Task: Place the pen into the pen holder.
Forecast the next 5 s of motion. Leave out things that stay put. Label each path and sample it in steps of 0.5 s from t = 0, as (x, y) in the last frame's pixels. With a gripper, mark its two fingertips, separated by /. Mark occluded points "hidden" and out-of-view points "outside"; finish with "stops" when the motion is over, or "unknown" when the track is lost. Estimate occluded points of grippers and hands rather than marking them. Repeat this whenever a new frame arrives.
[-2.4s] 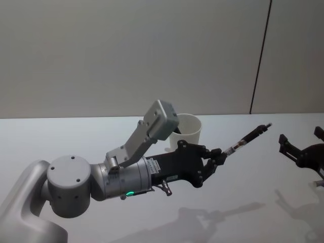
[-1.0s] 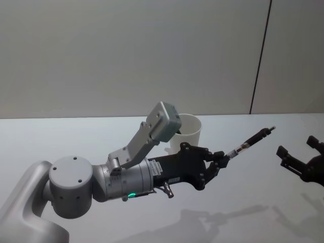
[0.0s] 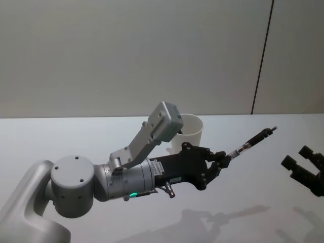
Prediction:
robot's right gripper: (283, 160)/(301, 150) (281, 154)/(292, 146) (269, 148)/(278, 143) (249, 146)/(258, 143) (235, 144)/(244, 141) (234, 141)/(242, 138) (241, 138)/(249, 135) (244, 135)/(250, 133) (247, 135)/(249, 134) stops

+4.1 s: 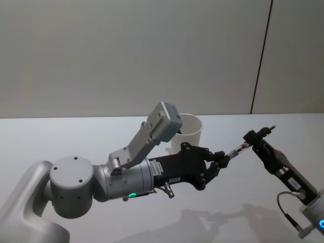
black pen with clear barrel: (245, 146) (244, 147) (243, 147) (244, 146) (248, 143) (257, 132) (261, 120) (254, 109) (244, 101) (239, 93) (233, 88)
robot's left gripper: (221, 157)/(224, 161) (221, 157)/(224, 161) (221, 153)/(228, 165) (217, 146)/(233, 172) (215, 144)/(234, 175) stops
robot's right gripper: (247, 135)/(249, 134) (246, 135)/(248, 134) (245, 135)/(247, 134) (245, 135)/(247, 134) (250, 128)/(253, 126) (259, 117)/(262, 115) (260, 105)/(263, 103) (251, 95)/(254, 93) (242, 88)/(245, 86) (238, 78)/(241, 76) (232, 75)/(235, 73)

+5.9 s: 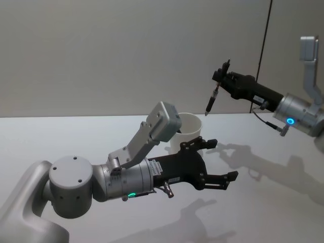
black pen with clear barrel: (218, 88) (214, 89) (206, 100) (184, 144) stops
robot's right gripper: (215, 75)/(218, 73) (209, 77)/(212, 75) (204, 79)/(207, 77) (198, 82)/(205, 77) (196, 84)/(210, 75) (205, 82)/(220, 72) (220, 84)/(235, 75) (230, 88)/(247, 79) (238, 94)/(256, 85) (253, 107)/(274, 99) (258, 121)/(280, 111)

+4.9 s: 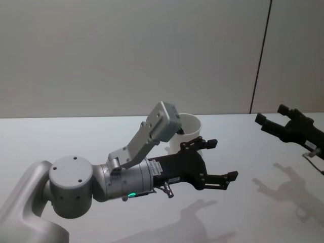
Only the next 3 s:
robot's left gripper: (215, 144)/(234, 175) (215, 144)/(234, 175) (208, 139)/(228, 169) (192, 131)/(216, 158) (175, 124)/(202, 148) (158, 120)/(187, 141) (139, 117)/(171, 134)
robot's right gripper: (258, 119)/(280, 109) (259, 125)/(281, 114) (255, 130)/(279, 119) (250, 139)/(278, 127) (248, 144)/(280, 132) stops

